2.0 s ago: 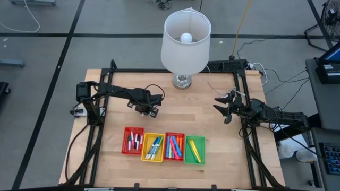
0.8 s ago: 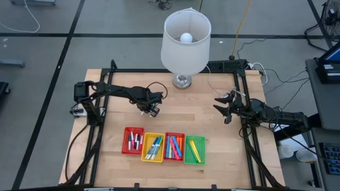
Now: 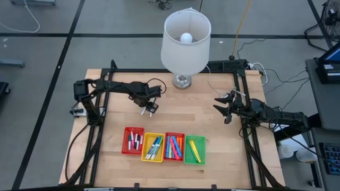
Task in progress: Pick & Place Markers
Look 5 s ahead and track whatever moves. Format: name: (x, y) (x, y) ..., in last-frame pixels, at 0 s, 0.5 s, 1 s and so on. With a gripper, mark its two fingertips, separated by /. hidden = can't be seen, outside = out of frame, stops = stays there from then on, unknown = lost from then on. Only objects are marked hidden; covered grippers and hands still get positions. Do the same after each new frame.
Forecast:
white marker with yellow cap: (144, 109) (144, 109) (144, 109) (144, 109) (144, 109) (141, 110) (139, 111) hidden hidden (133, 146) (133, 146)
robot's left gripper: (142, 104)/(147, 108) (141, 105)/(146, 107) (143, 105)/(148, 108) (141, 107)/(146, 110) (142, 108)/(146, 110) (144, 109)/(145, 109) (139, 110)/(140, 111) (130, 137)/(132, 137) (129, 137)/(133, 138) (142, 114)/(145, 115) (148, 109)/(150, 111)

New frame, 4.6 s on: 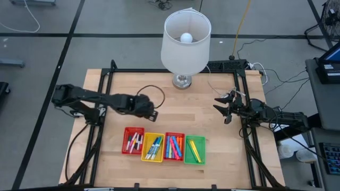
white marker with green cap: hidden hidden (151, 110) (151, 110) (150, 110) (150, 110) hidden hidden hidden hidden (139, 143)
robot's left gripper: (147, 112)/(150, 113) (148, 108)/(151, 109) (150, 109)/(152, 110) (148, 108)/(153, 111) (149, 110)/(153, 115) (152, 112)/(152, 113) (140, 114)/(141, 115) (130, 135)/(131, 135) (133, 140)/(136, 141) (132, 145)/(140, 145) (158, 122)/(164, 127)

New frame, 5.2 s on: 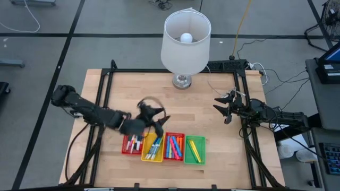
robot's left gripper: (164, 108)/(170, 115) (149, 98)/(152, 105) (134, 98)/(137, 105) stops

